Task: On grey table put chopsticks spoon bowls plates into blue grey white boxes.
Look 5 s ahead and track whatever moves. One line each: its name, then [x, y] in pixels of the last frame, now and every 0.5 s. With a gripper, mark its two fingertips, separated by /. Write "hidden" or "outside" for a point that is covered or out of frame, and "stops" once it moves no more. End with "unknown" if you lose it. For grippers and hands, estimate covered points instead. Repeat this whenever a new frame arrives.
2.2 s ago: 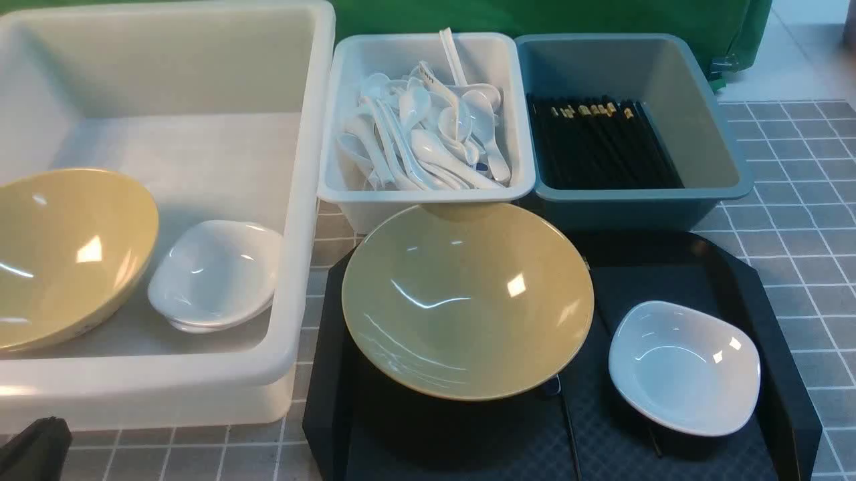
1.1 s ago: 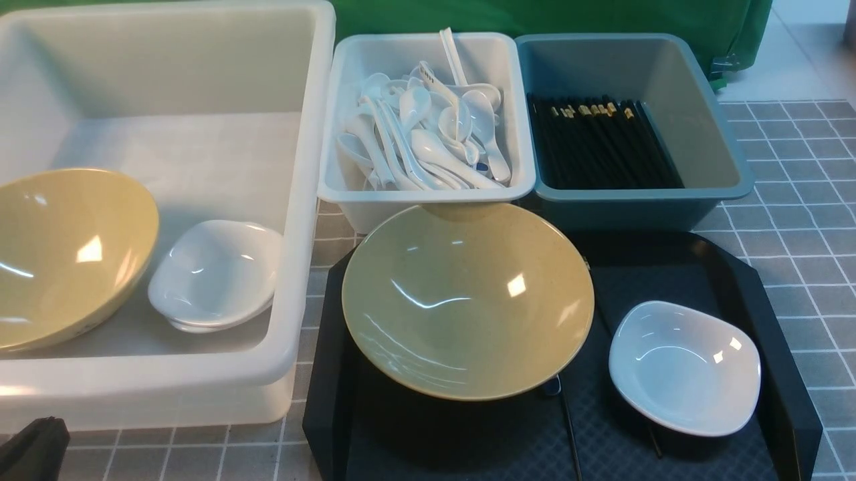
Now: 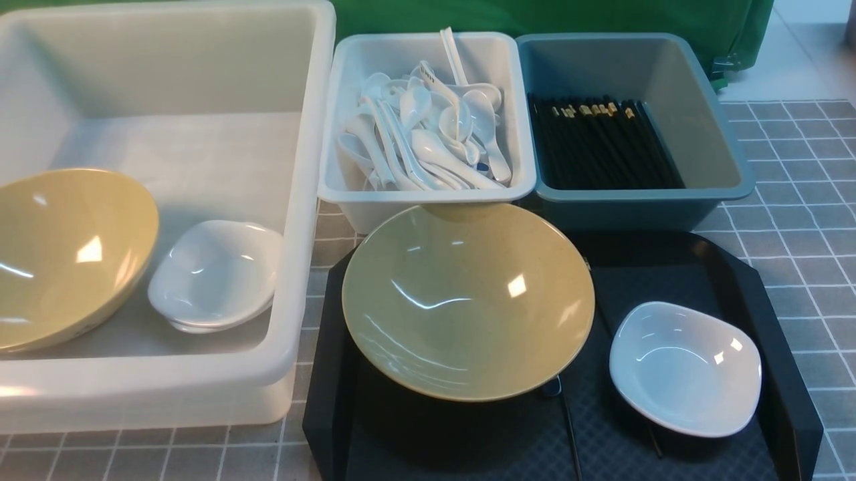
large beige bowl: [468, 301] [468, 301] [468, 301] [478, 318] [487, 335] [385, 254] [208, 108] [50, 158] [52, 232] [45, 240] [45, 240]
small white dish: [685, 367] [685, 367] [685, 367] [685, 367] [685, 367] [685, 367] [685, 367] [685, 367] [685, 367] [685, 367] [660, 371]
black chopstick with gold band: [619, 350] [619, 350] [619, 350] [619, 350] [619, 350] [619, 350] [619, 350] [619, 350] [619, 350] [619, 350] [601, 351]
robot's left gripper: outside [221, 163]/[221, 163] [500, 325]/[500, 325] [559, 364]/[559, 364] [397, 248]/[438, 275] [422, 280]/[425, 282] [204, 28]/[205, 27] outside outside [43, 34]/[47, 35] [34, 343]/[34, 343]
robot's right gripper: outside outside outside outside outside outside outside outside [823, 428]/[846, 422] [719, 328]/[767, 323] [687, 354]/[701, 351]

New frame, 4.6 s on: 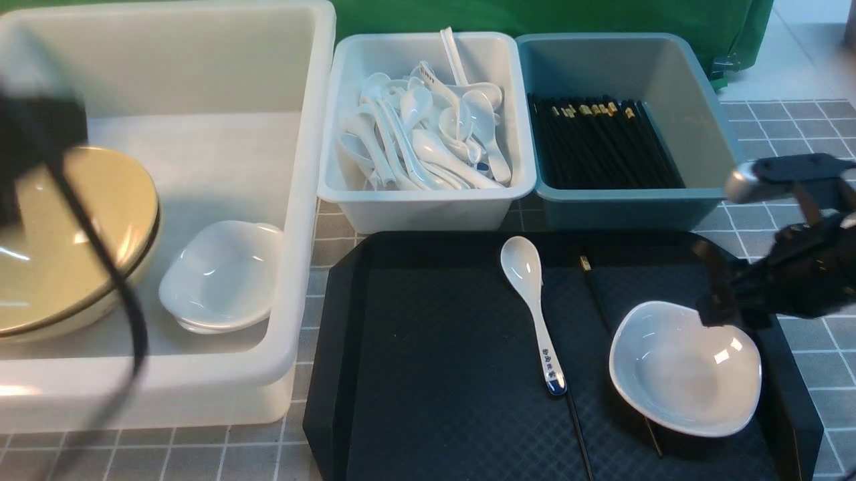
small white dish: [685, 367] [654, 371] [431, 136] [341, 193] [251, 250] [215, 273] stops
white soup spoon: [534, 313] [534, 313] [534, 313] [534, 313] [534, 313] [534, 313] [534, 313] [523, 305] [512, 299] [472, 190] [427, 56]
black chopstick with gold band: [619, 350] [597, 351] stops
robot's left gripper: [79, 156]/[79, 156] [26, 344]/[26, 344] outside stops
robot's right gripper: [698, 315]/[743, 308] [688, 342]/[694, 340] [417, 103]/[422, 103] [261, 147]/[267, 143] [250, 180]/[290, 159] [582, 111]/[587, 107] [612, 382]/[631, 371] [524, 379]/[557, 360] [542, 367]/[551, 361] [553, 329]/[561, 323] [443, 132]/[466, 124]

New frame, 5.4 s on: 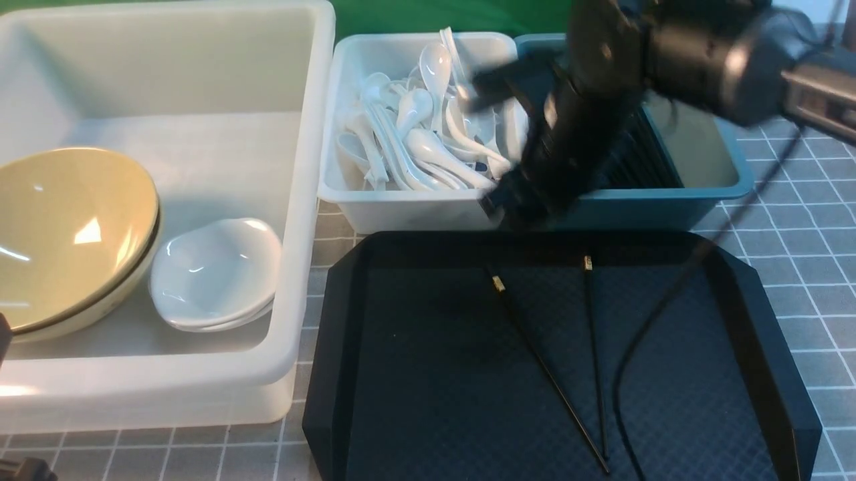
black chopstick with gold band: [548, 369] [523, 369] [497, 369] [500, 378] [510, 390] [516, 391] [522, 390] [528, 389] [563, 252] [609, 145] [609, 143]
black chopstick with gold band: [597, 351] [552, 354] [508, 357] [503, 371] [527, 359] [531, 363] [530, 372] [528, 381] [567, 248] [620, 145] [623, 143]
robot's right gripper: [520, 237]/[556, 222] [568, 350]/[606, 341] [482, 375]/[516, 359] [492, 374]/[499, 367] [521, 330]/[524, 328] [464, 392]/[501, 344] [481, 373]/[510, 345] [492, 367]/[502, 359] [533, 139]/[544, 130] [583, 63]/[613, 55] outside

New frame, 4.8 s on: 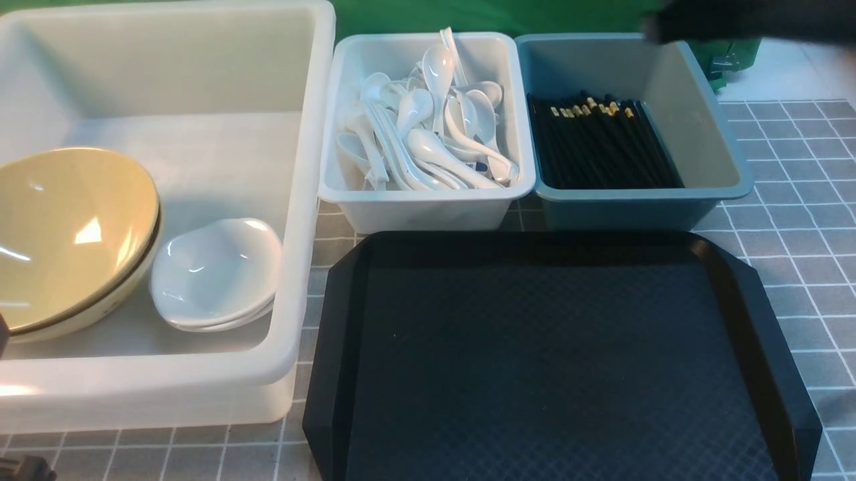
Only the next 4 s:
robot's left gripper: outside outside outside outside outside [58, 406]/[58, 406] [65, 433]/[65, 433] stops
robot's right gripper: [658, 4]/outside [837, 200]/[842, 198] outside outside stops

